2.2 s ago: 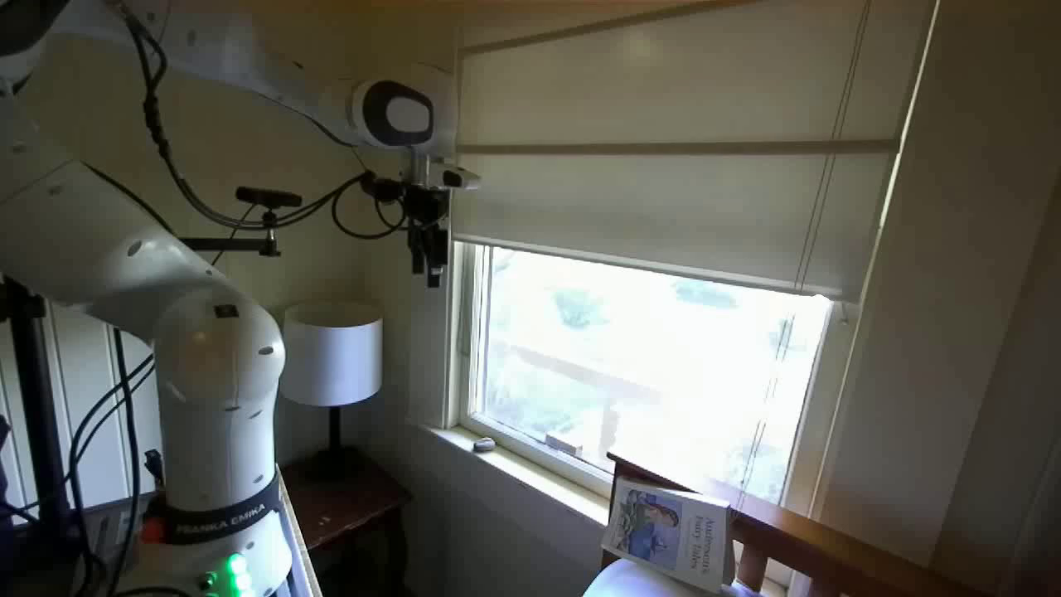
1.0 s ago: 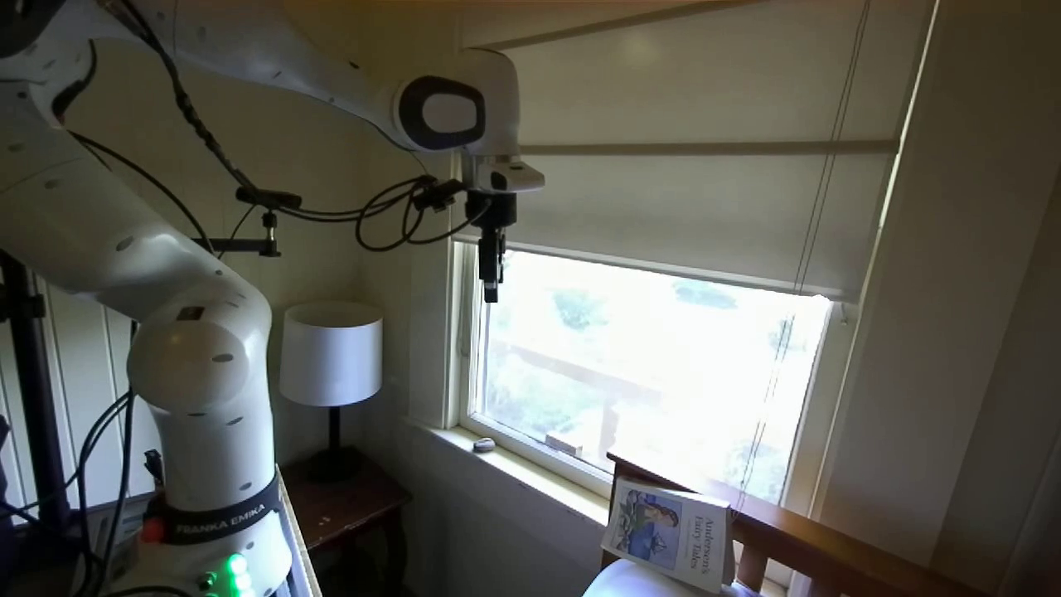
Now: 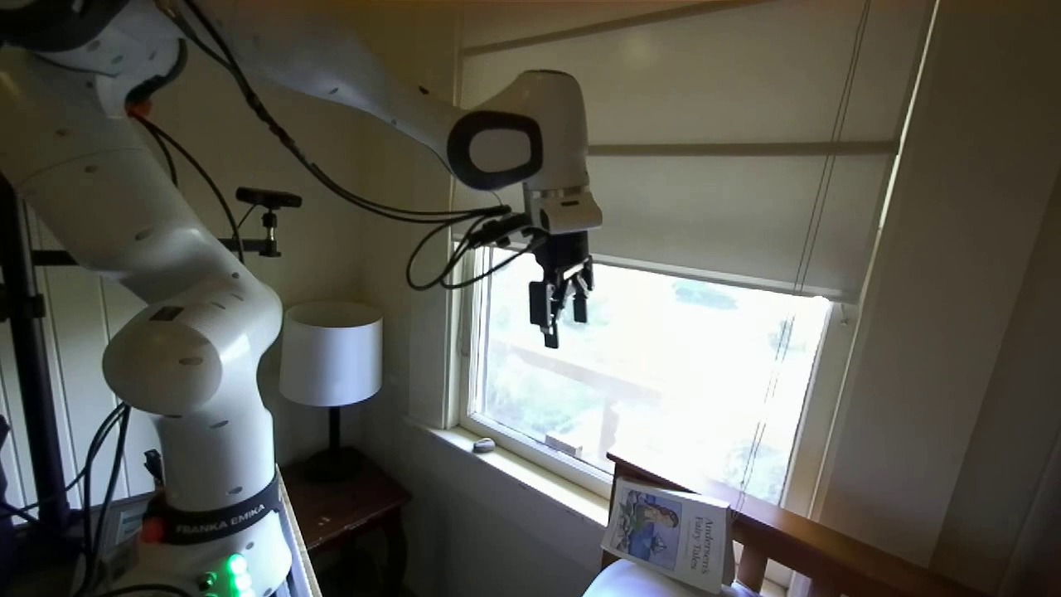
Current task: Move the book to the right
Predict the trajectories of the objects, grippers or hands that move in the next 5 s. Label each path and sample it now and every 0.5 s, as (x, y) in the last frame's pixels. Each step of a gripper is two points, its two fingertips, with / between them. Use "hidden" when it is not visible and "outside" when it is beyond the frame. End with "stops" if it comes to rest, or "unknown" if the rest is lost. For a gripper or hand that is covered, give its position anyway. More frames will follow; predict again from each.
gripper: (554, 346)/(581, 323) (627, 397)/(659, 373) (631, 401)/(663, 377) (676, 461)/(706, 436) (685, 494)/(714, 470) (674, 493)/(700, 469) (677, 492)/(697, 470) (693, 496)/(714, 474) (708, 503)/(732, 479) (709, 501)/(731, 477) (715, 517)/(737, 495)

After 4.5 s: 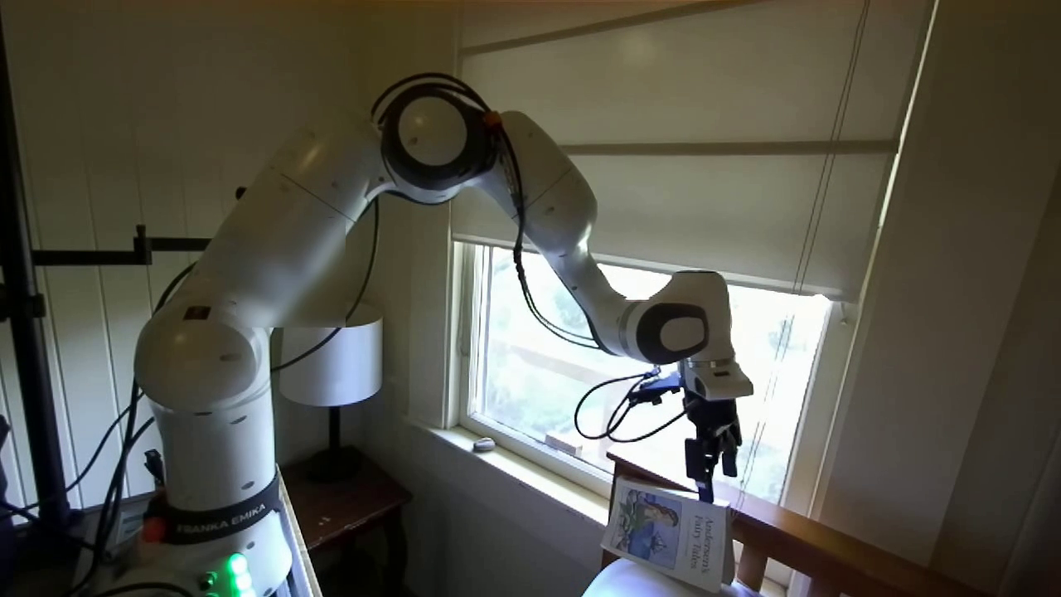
white fairy tale book: (668, 532) (668, 532) (668, 532) (668, 532) (679, 536) (761, 558) (825, 595) (833, 595) (840, 595) hidden hidden
gripper: (709, 500)/(731, 476) (715, 516)/(737, 494) (723, 516)/(738, 501) (724, 511)/(729, 505) (724, 507)/(730, 501) (800, 515)/(810, 508) (852, 550)/(868, 543) (875, 576)/(895, 570) (862, 557)/(880, 551) (817, 567)/(835, 562) outside/(854, 593)

